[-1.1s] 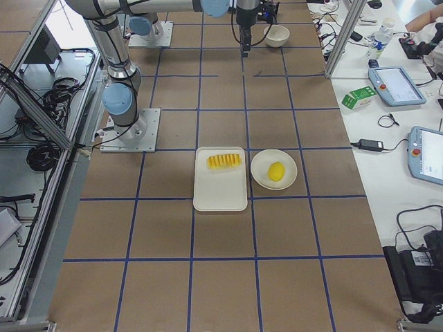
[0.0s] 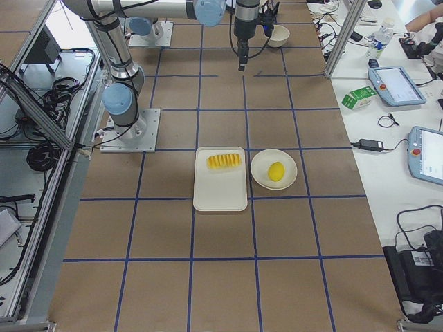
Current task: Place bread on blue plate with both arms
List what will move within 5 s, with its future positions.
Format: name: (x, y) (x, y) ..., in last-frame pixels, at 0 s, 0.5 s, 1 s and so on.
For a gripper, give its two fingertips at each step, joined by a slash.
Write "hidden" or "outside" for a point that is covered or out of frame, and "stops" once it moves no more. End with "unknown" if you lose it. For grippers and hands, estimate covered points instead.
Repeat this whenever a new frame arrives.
yellow ridged bread: (224, 161) (224, 161) (224, 161) (224, 161) (224, 161) (229, 149) (235, 134) (239, 121) (238, 110) (240, 103) (242, 96)
robot gripper: (242, 71)/(242, 66) (236, 102)/(236, 96) (230, 134)/(230, 127) (225, 166)/(225, 157) (224, 166)/(224, 159) (229, 153)/(229, 146) (234, 137)/(234, 132) (238, 123)/(238, 118) (237, 112)/(237, 107) (239, 105)/(239, 99) (240, 98)/(240, 93)

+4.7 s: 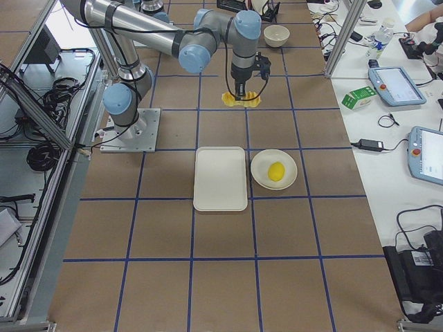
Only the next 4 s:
yellow ridged bread: (241, 100) (243, 94) (245, 88) (246, 82) (248, 77) (249, 72) (250, 68) (248, 71) (246, 76)
robot gripper: (239, 102)/(239, 96) (241, 96)/(241, 90) (243, 89)/(243, 84) (245, 83)/(245, 78) (246, 79)/(246, 74) (247, 74)/(247, 70) (248, 70)/(248, 65) stops

